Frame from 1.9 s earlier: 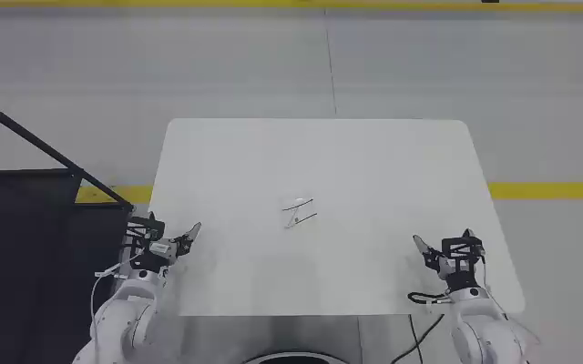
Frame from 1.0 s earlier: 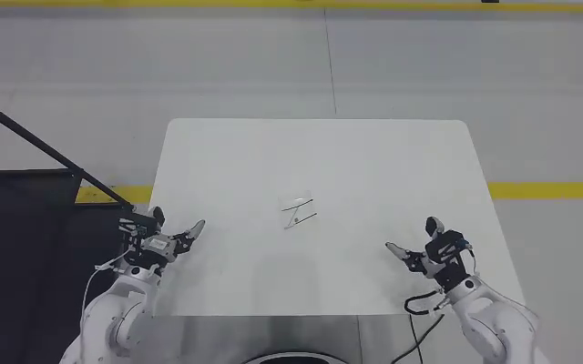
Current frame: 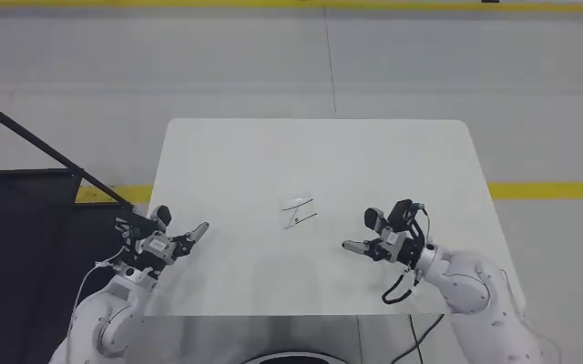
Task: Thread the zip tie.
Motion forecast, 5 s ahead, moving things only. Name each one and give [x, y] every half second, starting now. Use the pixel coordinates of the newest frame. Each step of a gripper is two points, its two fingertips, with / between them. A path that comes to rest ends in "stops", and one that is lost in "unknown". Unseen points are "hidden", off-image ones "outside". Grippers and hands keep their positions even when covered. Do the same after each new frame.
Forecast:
black zip tie: [302, 221] [302, 221] [302, 221] [302, 221] [302, 221] [302, 221] [302, 221] [302, 221] [304, 218] [310, 219] [305, 243]
robot's left gripper: [161, 208]/[209, 226] [179, 215]/[209, 232] [183, 216]/[212, 232] [183, 218]/[211, 234] [183, 218]/[211, 234] [183, 218]/[211, 234] [183, 218]/[211, 234] [183, 218]/[211, 234] [183, 218]/[211, 234] [184, 218]/[212, 234] [212, 220]/[234, 248]
robot's right gripper: [343, 248]/[366, 213] [322, 240]/[339, 217] [320, 234]/[335, 219] [313, 214]/[332, 210] [313, 213]/[324, 211] [312, 210]/[322, 210] [311, 212]/[319, 211] [311, 211]/[316, 211] [314, 209]/[315, 209] [322, 209]/[322, 209] [321, 232]/[321, 232]

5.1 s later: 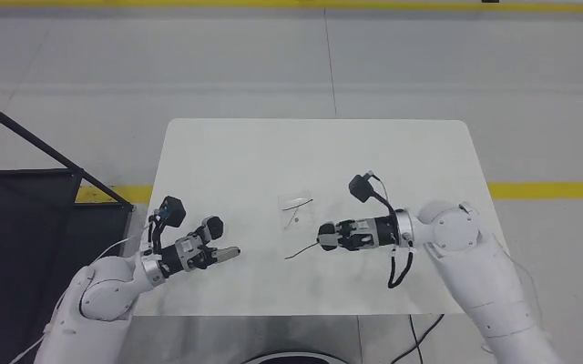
black zip tie: [303, 249] [300, 259] [289, 267] [283, 261] [281, 262] [280, 265] [277, 260] [272, 241] [270, 229] [272, 226] [272, 225]
robot's left gripper: [219, 221]/[239, 253] [223, 220]/[240, 253] [265, 232]/[269, 269] [280, 250]/[282, 272] [282, 254]/[283, 270] [286, 259]/[286, 270] [286, 260]/[286, 261] [273, 227]/[273, 228] [274, 223]/[274, 224] [277, 215]/[277, 215] [278, 216]/[278, 216]
robot's right gripper: [316, 240]/[316, 239] [311, 250]/[311, 250] [299, 253]/[299, 253] [291, 248]/[291, 248] [288, 250]/[288, 249] [287, 251]/[287, 250] [286, 250]/[286, 249] [303, 252]/[307, 231] [299, 266]/[302, 240] [280, 261]/[285, 243] [268, 246]/[276, 234]

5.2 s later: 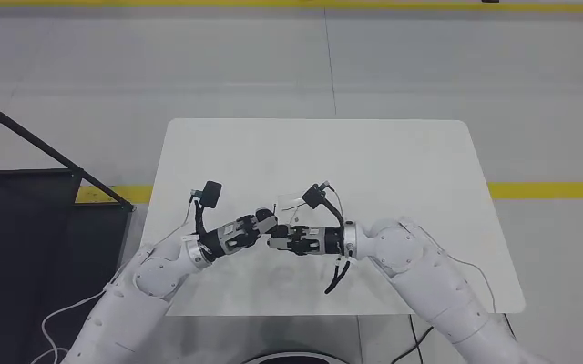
black zip tie: [272, 224] [270, 221] [268, 219] [267, 216] [267, 214] [270, 216] [271, 216] [280, 212] [285, 220] [286, 227] [285, 228]
robot's left gripper: [277, 217]/[277, 217] [276, 216]/[276, 216] [273, 211]/[273, 212] [271, 207]/[271, 208] [270, 206]/[270, 206] [273, 207]/[274, 207] [275, 208]/[275, 209] [266, 200]/[268, 224] [268, 208]/[261, 233] [280, 216]/[279, 231] [285, 216]/[285, 226]
robot's right gripper: [267, 243]/[273, 236] [269, 241]/[269, 241] [266, 247]/[271, 238] [265, 244]/[268, 235] [270, 241]/[271, 231] [266, 239]/[269, 231] [269, 234]/[269, 234] [275, 232]/[275, 232] [284, 243]/[284, 242] [284, 249]/[284, 248] [284, 250]/[284, 250]

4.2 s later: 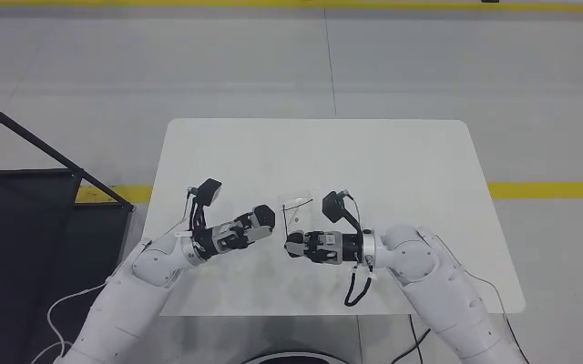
black zip tie: [286, 226] [285, 227] [285, 229] [284, 229] [284, 229] [284, 229] [284, 229] [267, 223] [258, 227] [260, 227] [263, 224]
robot's left gripper: [272, 212]/[268, 233] [283, 216]/[283, 228] [285, 216]/[285, 226] [285, 218]/[285, 225] [286, 220]/[286, 224] [286, 218]/[286, 223] [286, 220]/[286, 220] [271, 212]/[271, 212] [257, 219]/[257, 220] [261, 216]/[261, 216] [266, 215]/[266, 215]
robot's right gripper: [284, 246]/[284, 246] [284, 250]/[284, 250] [284, 250]/[284, 249] [283, 249]/[283, 249] [283, 249]/[283, 249] [284, 249]/[284, 249] [283, 249]/[283, 249] [301, 248]/[312, 219] [308, 234]/[331, 216] [303, 221]/[333, 209] [299, 206]/[334, 195]

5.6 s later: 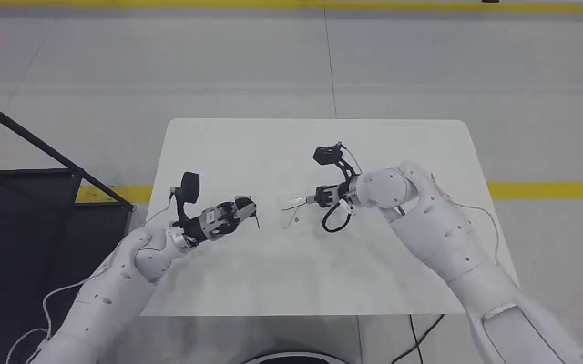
black zip tie: [255, 212] [255, 212] [255, 212] [255, 212] [255, 212] [255, 212] [263, 204] [271, 201] [279, 199] [287, 201] [287, 201]
black zip tie: [298, 206] [298, 206] [298, 206] [299, 201] [305, 209] [308, 220] [316, 208] [322, 205] [324, 202] [314, 201] [310, 202]
robot's left gripper: [256, 203]/[256, 203] [256, 204]/[256, 204] [256, 204]/[256, 204] [256, 204]/[256, 204] [256, 204]/[256, 204] [256, 204]/[256, 204] [263, 196]/[264, 196] [275, 191]/[275, 192] [279, 192]/[279, 192] [288, 195]/[288, 196] [288, 195]/[288, 196]
robot's right gripper: [304, 200]/[317, 197] [304, 199]/[315, 196] [307, 198]/[310, 197] [309, 190]/[310, 190] [320, 205]/[321, 205] [323, 217]/[323, 217] [332, 208]/[332, 208] [342, 206]/[342, 206] [340, 206]/[340, 206] [329, 202]/[329, 202] [328, 203]/[328, 203]

